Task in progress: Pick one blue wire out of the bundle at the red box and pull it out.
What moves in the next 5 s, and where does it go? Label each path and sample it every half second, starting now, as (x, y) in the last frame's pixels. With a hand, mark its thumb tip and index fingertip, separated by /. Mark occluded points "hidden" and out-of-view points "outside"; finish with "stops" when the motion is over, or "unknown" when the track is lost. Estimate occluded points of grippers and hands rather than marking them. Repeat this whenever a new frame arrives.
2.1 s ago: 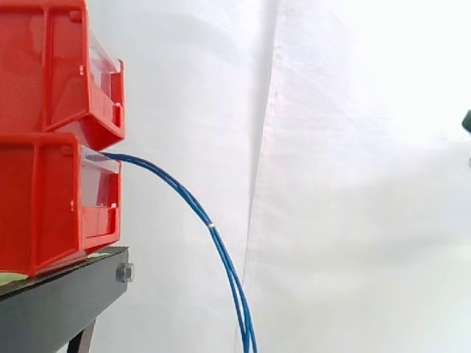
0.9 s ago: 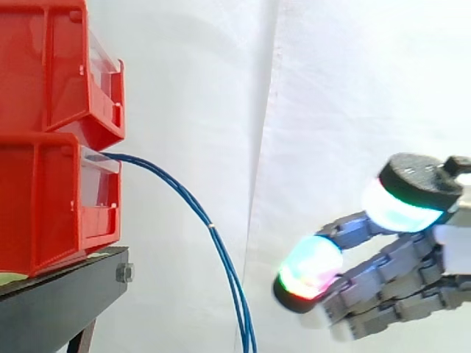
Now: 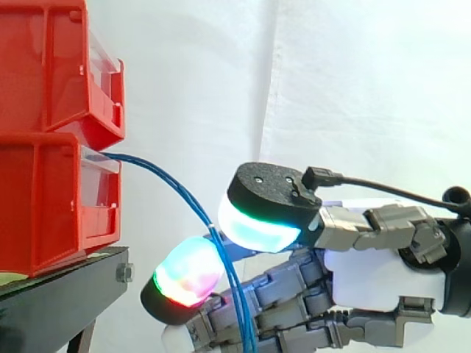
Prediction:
blue wire: (209, 220) (209, 220) (207, 221) (205, 222) (207, 222) (208, 221) (208, 221) (206, 221) (204, 222) (210, 220) (226, 213)
blue wire with small tape band: (208, 221) (208, 221) (205, 222) (203, 224) (205, 223) (206, 223) (206, 223) (205, 223) (203, 223) (208, 221) (223, 213)
blue wire with yellow tag: (206, 222) (206, 222) (204, 223) (202, 224) (203, 224) (205, 224) (204, 224) (203, 224) (202, 224) (206, 221) (221, 214)
five-fingered robot hand with glowing fingertips: (228, 222)/(177, 290) (214, 196)/(164, 265) (217, 216)/(176, 272) (220, 236)/(188, 279) (218, 232)/(183, 285) (216, 227)/(178, 287) (211, 218)/(175, 272) (207, 218)/(171, 264) (207, 229)/(169, 271) (214, 231)/(178, 273) (227, 221)/(195, 264)

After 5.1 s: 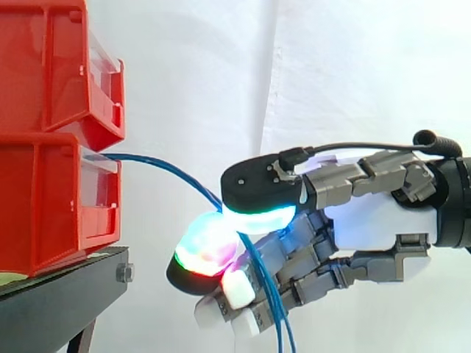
blue wire: (229, 212) (254, 202) (253, 205) (253, 207) (249, 209) (246, 212) (224, 220) (218, 224) stops
blue wire with small tape band: (226, 212) (248, 199) (247, 201) (247, 203) (244, 207) (241, 210) (222, 220) (216, 224) stops
blue wire with yellow tag: (224, 213) (247, 200) (246, 202) (246, 205) (243, 208) (239, 211) (220, 221) (214, 226) stops
five-fingered robot hand with glowing fingertips: (230, 219)/(199, 263) (243, 168)/(213, 235) (245, 176)/(216, 240) (247, 183)/(220, 244) (248, 193)/(222, 245) (249, 203)/(224, 245) (249, 212)/(225, 247) (259, 231)/(236, 277) (245, 204)/(221, 252) (234, 207)/(208, 253) (225, 221)/(197, 265)

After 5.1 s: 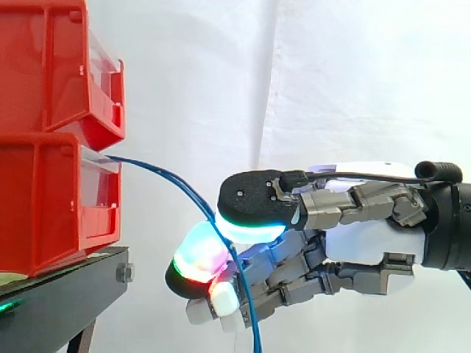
blue wire: (216, 222) (215, 223) (215, 224) (216, 224) (219, 224) (223, 224) (238, 215) (232, 219) (226, 222) (221, 223) (219, 222)
blue wire with small tape band: (215, 224) (213, 224) (214, 225) (214, 226) (217, 225) (221, 224) (235, 215) (229, 218) (224, 222) (218, 224) (217, 224)
blue wire with yellow tag: (213, 224) (209, 225) (211, 226) (210, 227) (214, 226) (219, 225) (233, 215) (227, 219) (222, 223) (215, 225) (211, 225)
five-fingered robot hand with glowing fingertips: (224, 224)/(194, 268) (223, 230)/(192, 277) (226, 238)/(196, 286) (230, 252)/(202, 298) (232, 249)/(202, 296) (233, 245)/(199, 288) (236, 185)/(206, 258) (238, 201)/(210, 267) (241, 218)/(214, 275) (242, 217)/(217, 276) (237, 216)/(208, 274)

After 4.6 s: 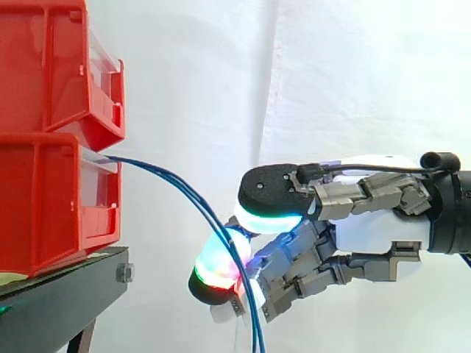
blue wire: (219, 223) (219, 222) (218, 222) (217, 221) (217, 221) (224, 220) (244, 208) (270, 185) (283, 166) (294, 155) (298, 158)
blue wire with small tape band: (217, 224) (217, 223) (216, 222) (215, 222) (215, 222) (221, 221) (241, 209) (268, 186) (280, 164) (288, 152) (289, 154)
blue wire with yellow tag: (213, 225) (211, 225) (209, 225) (209, 224) (210, 224) (217, 223) (238, 211) (266, 186) (279, 165) (287, 153) (285, 152)
five-fingered robot hand with glowing fingertips: (242, 213)/(217, 274) (234, 217)/(205, 274) (231, 223)/(196, 276) (231, 232)/(193, 277) (231, 235)/(192, 274) (244, 244)/(206, 285) (266, 227)/(230, 270) (283, 186)/(249, 229) (281, 152)/(249, 193) (279, 132)/(248, 172) (292, 142)/(253, 174)

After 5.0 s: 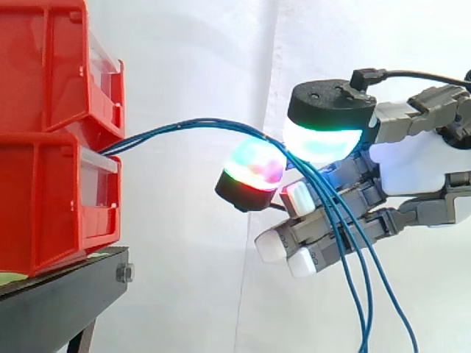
blue wire: (298, 158) (305, 158) (306, 155) (303, 154) (299, 155) (301, 157) (313, 156) (316, 152) (321, 148) (306, 140) (298, 144)
blue wire with small tape band: (288, 154) (294, 152) (296, 149) (294, 149) (290, 150) (294, 153) (282, 162) (246, 177) (239, 184) (234, 186) (232, 195)
blue wire with yellow tag: (285, 152) (291, 152) (293, 149) (291, 148) (287, 149) (290, 152) (277, 165) (226, 205) (207, 218) stops
five-fingered robot hand with glowing fingertips: (292, 142)/(252, 174) (294, 136)/(258, 171) (289, 129)/(259, 170) (291, 132)/(259, 169) (297, 142)/(259, 170) (289, 135)/(258, 171) (289, 133)/(264, 170) (296, 130)/(265, 169) (290, 120)/(268, 165) (289, 119)/(272, 167) (312, 130)/(293, 177)

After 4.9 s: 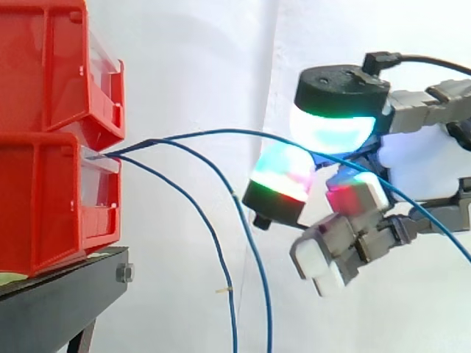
blue wire: (300, 146) (290, 136) (284, 128) (285, 123) (286, 119) stops
blue wire with small tape band: (233, 193) (225, 207) (221, 214) stops
five-fingered robot hand with glowing fingertips: (300, 131)/(281, 179) (361, 125)/(341, 171) (391, 120)/(370, 163) (386, 115)/(366, 156) (382, 112)/(362, 150) stops

